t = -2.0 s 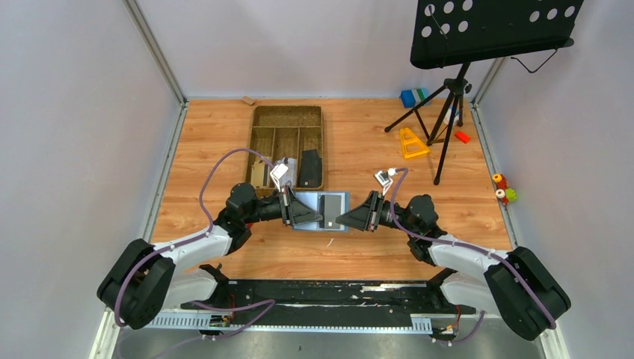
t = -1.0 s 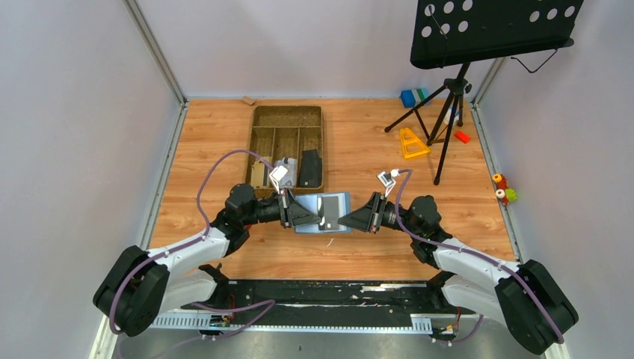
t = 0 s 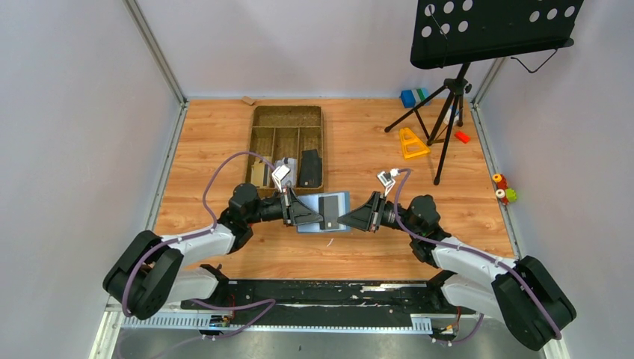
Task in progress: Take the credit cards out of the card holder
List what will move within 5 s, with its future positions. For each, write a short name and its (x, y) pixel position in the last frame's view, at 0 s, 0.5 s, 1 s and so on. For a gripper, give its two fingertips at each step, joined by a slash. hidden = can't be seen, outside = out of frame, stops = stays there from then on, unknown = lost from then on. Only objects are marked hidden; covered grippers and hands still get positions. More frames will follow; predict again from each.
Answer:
blue card holder: (323, 212) (329, 214) (332, 215) (333, 214) (342, 212) (356, 206) (361, 202) (359, 201) (357, 199) (356, 203) (352, 205)
black credit card: (329, 213) (323, 214) (323, 216) (322, 218) (317, 203) (311, 172) stops
robot's left gripper: (322, 218)/(322, 218) (318, 219)/(318, 219) (317, 221)/(317, 221) (315, 222)/(315, 222) (312, 208)/(312, 208) (305, 179)/(305, 179) (305, 167)/(305, 167) (303, 169)/(307, 169) (292, 164)/(313, 167) (294, 183)/(312, 187) (298, 184)/(313, 194)
robot's right gripper: (338, 218)/(338, 218) (342, 220)/(343, 220) (345, 221)/(346, 222) (347, 220)/(348, 220) (353, 219)/(355, 219) (367, 213)/(369, 213) (373, 211)/(375, 211) (370, 210)/(372, 210) (368, 208)/(371, 208) (367, 212)/(369, 211) (363, 213)/(366, 213)

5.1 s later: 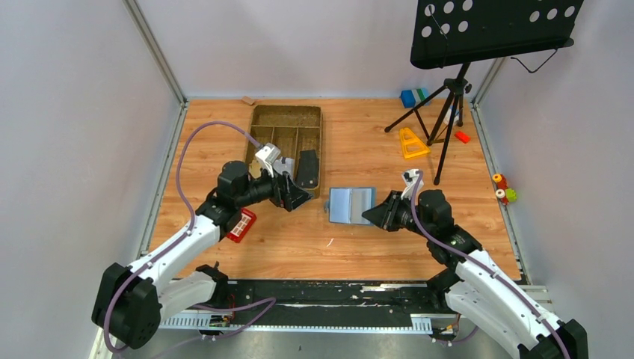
blue card holder: (352, 205) (350, 207) (342, 207) (334, 209) (331, 213) (332, 220) (333, 233) (336, 245) stops
robot's left gripper: (298, 185)/(313, 195) (274, 189)/(293, 195) (297, 209)/(309, 212) (307, 210)/(315, 213) (314, 208)/(314, 208) (316, 212)/(316, 212) (324, 233)/(324, 233) (323, 238)/(323, 238) stops
robot's right gripper: (363, 214)/(365, 214) (362, 215)/(364, 215) (356, 215)/(357, 215) (350, 216)/(351, 216) (347, 221)/(348, 221) (348, 222)/(350, 222) (353, 233)/(360, 233) (358, 238)/(369, 239) (363, 246)/(370, 247) (360, 248)/(364, 249) (358, 249)/(362, 250)

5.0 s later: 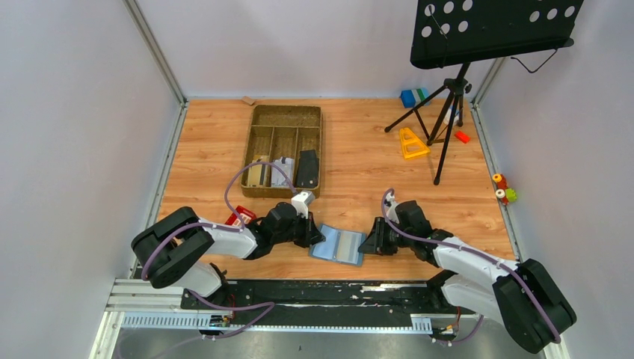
robot's left gripper: (324, 238)/(324, 238) (324, 238)/(324, 238) (323, 239)/(323, 239) (324, 240)/(324, 240) (324, 240)/(324, 240) (328, 240)/(328, 240) (328, 241)/(338, 245) stops
robot's right gripper: (358, 249)/(362, 250) (355, 246)/(359, 247) (351, 243)/(355, 244) (353, 247)/(355, 247) (352, 247)/(353, 247) (348, 244)/(349, 244) (348, 242)/(349, 242) (349, 242)/(350, 242) (346, 238)/(347, 239) (339, 240)/(340, 240) (336, 241)/(337, 241)

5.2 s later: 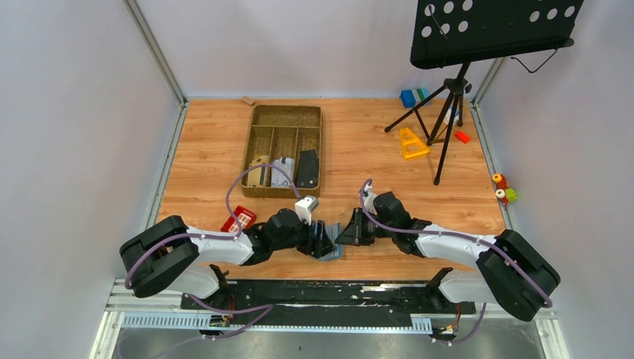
robot's left gripper: (321, 242)/(336, 248) (317, 243)/(330, 247) (316, 244)/(324, 246) (311, 242)/(317, 243) (309, 244)/(317, 245) (303, 236)/(318, 238) (290, 226)/(309, 232) (289, 220)/(308, 228) (298, 227)/(315, 233) (302, 236)/(318, 241) (309, 235)/(324, 239)

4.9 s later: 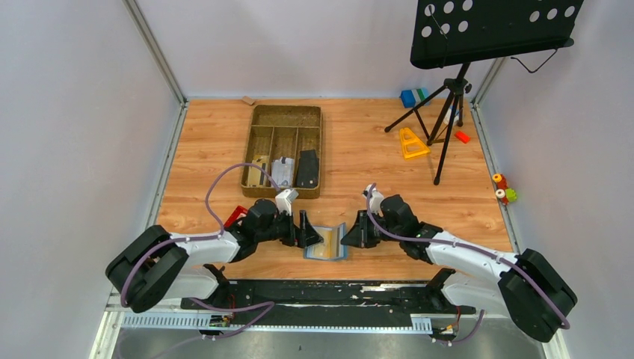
robot's left gripper: (307, 236)/(322, 239) (312, 238)/(323, 241) (319, 239)/(322, 241) (319, 239)/(319, 239) (316, 238)/(316, 238) (316, 237)/(316, 237) (316, 238)/(316, 238) (316, 239)/(317, 239) (318, 241)/(323, 242) stops
robot's right gripper: (341, 241)/(342, 241) (343, 244)/(344, 244) (344, 245)/(345, 245) (348, 244)/(352, 244) (350, 239)/(359, 238) (344, 242)/(350, 239) (339, 246)/(342, 246) (335, 246)/(338, 246) stops

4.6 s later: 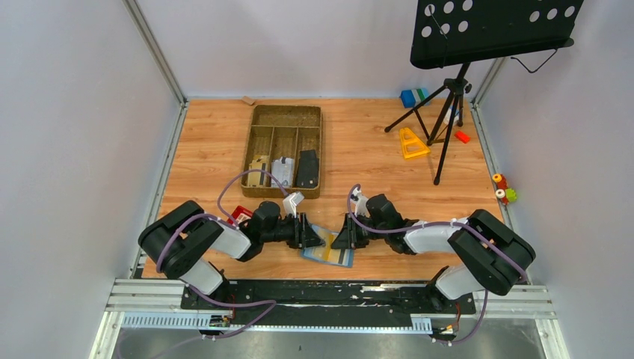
blue card holder: (328, 246) (329, 242) (330, 238) (329, 230) (329, 229) (329, 228) (330, 228) (329, 229) (327, 229) (313, 228) (293, 233)
gold credit card: (321, 244) (323, 241) (324, 237) (324, 230) (324, 228) (325, 228) (325, 227) (325, 228) (327, 229) (333, 228) (321, 184)
robot's left gripper: (320, 242)/(325, 243) (323, 240)/(323, 240) (324, 235)/(324, 235) (323, 227)/(324, 227) (321, 227)/(322, 227) (323, 225)/(323, 225) (324, 225)/(324, 225) (323, 226)/(323, 226) (319, 227)/(319, 227) (307, 223)/(308, 223) (285, 231)/(286, 231)
robot's right gripper: (331, 245)/(333, 245) (333, 241)/(335, 241) (336, 237)/(339, 236) (336, 233)/(338, 232) (334, 230)/(336, 230) (332, 226)/(335, 226) (330, 222)/(331, 222) (328, 222)/(329, 222) (332, 225)/(332, 225) (339, 226)/(340, 226) (326, 180)/(327, 180)

